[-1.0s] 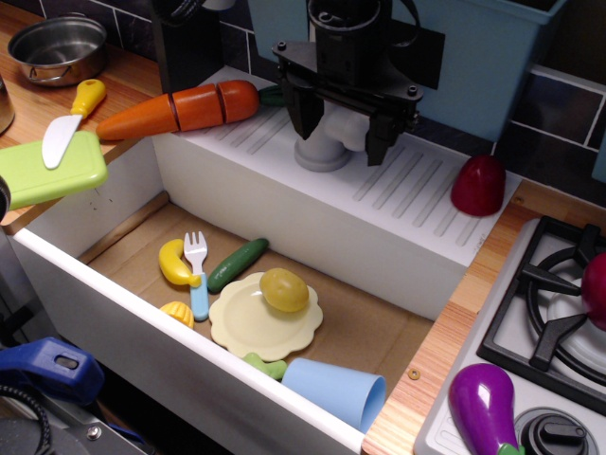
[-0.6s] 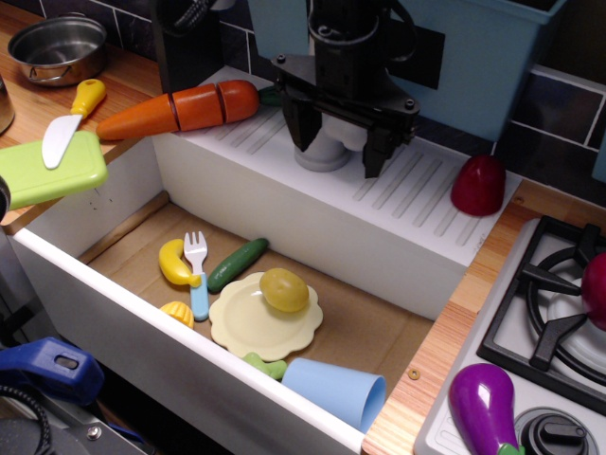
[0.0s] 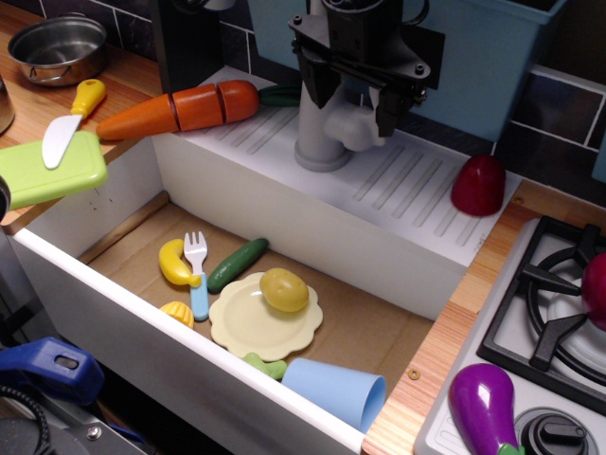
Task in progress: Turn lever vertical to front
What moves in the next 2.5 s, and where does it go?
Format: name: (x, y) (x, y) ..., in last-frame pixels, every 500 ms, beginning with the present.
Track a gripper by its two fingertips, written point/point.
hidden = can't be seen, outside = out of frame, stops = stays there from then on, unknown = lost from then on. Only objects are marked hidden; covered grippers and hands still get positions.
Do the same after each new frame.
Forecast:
grey faucet lever: (362, 121) (362, 121) (362, 121) (361, 122) (357, 128) (349, 139)
black robot gripper: (320, 108)/(384, 136) (334, 92)/(396, 121) (350, 89)/(397, 110) (363, 99)/(383, 105) (350, 123)/(370, 129) (334, 162)/(353, 166)

